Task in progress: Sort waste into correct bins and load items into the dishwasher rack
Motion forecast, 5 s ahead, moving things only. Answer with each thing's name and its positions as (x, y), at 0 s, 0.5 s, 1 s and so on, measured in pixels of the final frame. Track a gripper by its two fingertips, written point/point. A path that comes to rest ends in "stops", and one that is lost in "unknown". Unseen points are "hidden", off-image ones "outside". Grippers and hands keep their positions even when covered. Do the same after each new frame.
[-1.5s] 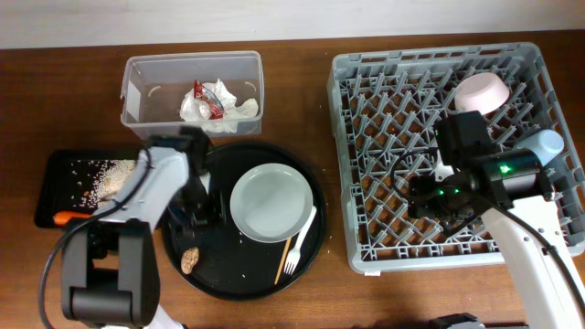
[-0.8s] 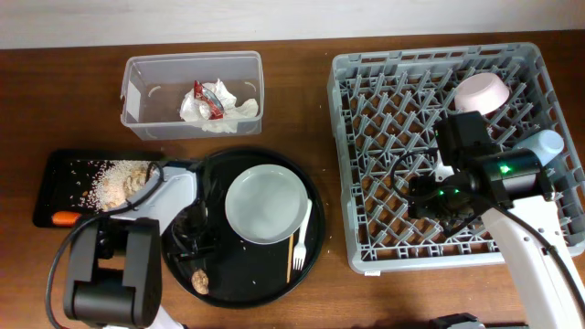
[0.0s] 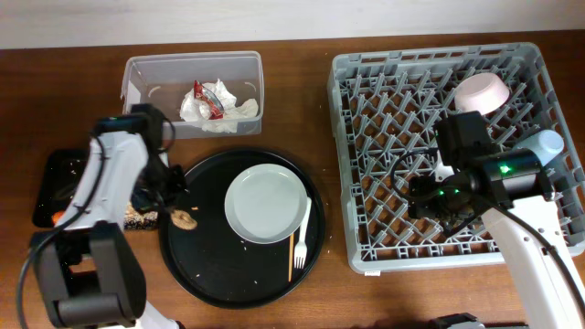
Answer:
brown food scrap: (184, 219) (137, 210) (90, 201) (74, 198) stops
pale grey plate: (266, 204) (266, 204) (266, 204) (266, 204) (268, 199) (333, 147) (499, 38) hidden (406, 93) stops
robot's left gripper: (175, 213)/(175, 213) (76, 184)/(79, 181) (158, 192)/(187, 182) (166, 203)/(202, 196) stops
robot's right gripper: (413, 207)/(452, 210) (413, 206)/(452, 210) (381, 201)/(426, 199) (291, 201)/(321, 194) (300, 202)/(306, 200) (360, 133)/(360, 133) (510, 84)/(511, 84) (448, 95)/(448, 95) (424, 130)/(453, 136) (283, 219)/(311, 214) (281, 224)/(304, 221)

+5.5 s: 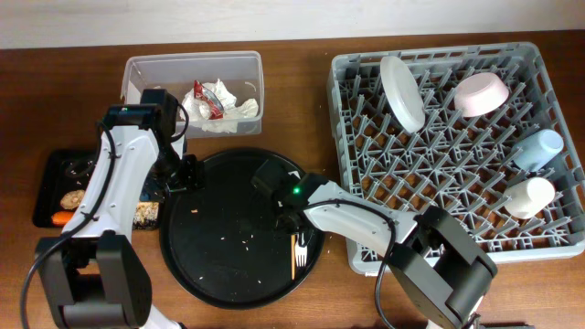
wooden chopstick: (293, 227) (293, 227) (294, 226) (326, 197) (378, 185) (389, 191) stops
white plastic fork: (303, 231) (303, 231) (306, 231) (307, 230) (307, 230) (307, 230) (309, 237) (314, 239) hidden hidden (378, 171)
robot's right gripper: (278, 227)/(300, 221) (275, 229)/(297, 223) (290, 227)/(296, 226) (286, 214)/(286, 214) (386, 180)/(387, 180) (342, 175)/(362, 171) (302, 254)/(321, 248) (310, 252)/(312, 252) (363, 180)/(364, 179) (389, 182)/(389, 182) (390, 141)/(434, 140)

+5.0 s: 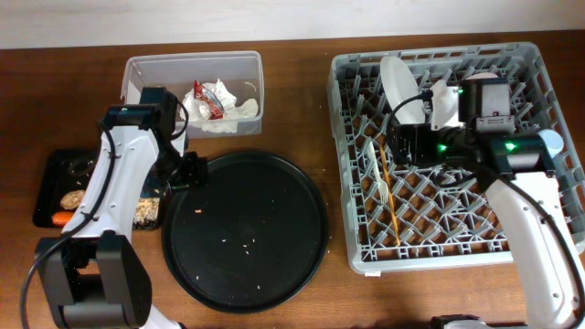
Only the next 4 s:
robot's left gripper: (167, 197)/(204, 190) (155, 196)/(204, 192) (151, 212)/(202, 209) (152, 213)/(202, 210) (152, 213)/(202, 210) (145, 210)/(199, 212) (149, 203)/(200, 205) (152, 208)/(202, 209) (152, 208)/(202, 209)
robot's right gripper: (390, 141)/(434, 140) (435, 185)/(487, 186) (440, 207)/(493, 211) (417, 191)/(471, 184) (405, 203)/(454, 195) stops

